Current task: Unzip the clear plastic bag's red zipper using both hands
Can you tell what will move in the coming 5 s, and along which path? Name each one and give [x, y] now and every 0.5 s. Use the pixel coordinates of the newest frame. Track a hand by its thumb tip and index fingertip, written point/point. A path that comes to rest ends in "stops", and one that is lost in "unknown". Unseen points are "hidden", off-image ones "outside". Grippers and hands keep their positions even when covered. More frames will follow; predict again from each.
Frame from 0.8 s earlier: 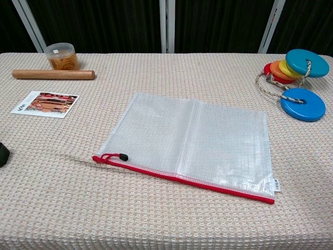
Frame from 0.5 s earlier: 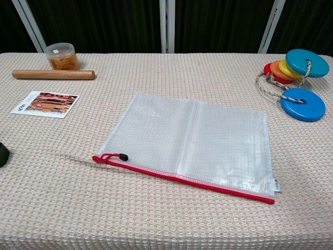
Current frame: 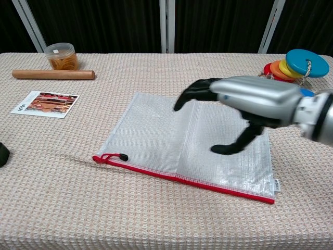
clear mesh bag with red zipper: [194, 143] [194, 143] [194, 143] [194, 143] [196, 137] [199, 135] [199, 135] [200, 135] [197, 135] [189, 134] [184, 123]
left hand: outside outside outside outside [22, 130]/[49, 79] [104, 117]/[123, 78] [112, 108]/[120, 96] [115, 101]/[116, 94] [112, 98]/[111, 90] [109, 93]/[107, 86] [107, 80]/[104, 73]
right hand: [211, 149]/[175, 109] [159, 154]/[138, 133] [116, 158]/[109, 152] [108, 149]/[106, 148] [99, 94]/[97, 94] [106, 72]/[102, 72] [106, 69]/[102, 69] [109, 71]/[105, 72] [119, 79]/[115, 81] [134, 97]/[131, 97] [134, 91]/[130, 90]

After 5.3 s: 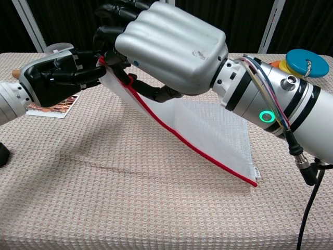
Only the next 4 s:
clear mesh bag with red zipper: [182, 116] [177, 106] [170, 103] [160, 97] [151, 90] [146, 90] [149, 98] [164, 123] [168, 128]
left hand: [105, 70]/[102, 65] [96, 47]/[103, 48] [92, 44]/[99, 46] [84, 44]/[91, 46] [77, 46]/[84, 49] [74, 51]/[81, 53] [74, 61]/[81, 58] [78, 98]/[89, 72] outside
right hand: [132, 83]/[127, 83] [135, 74]/[131, 73] [151, 75]/[146, 73] [187, 93]/[183, 92] [220, 119]/[215, 118] [246, 141]/[241, 140] [260, 150]/[249, 141] [265, 155]/[225, 105] outside

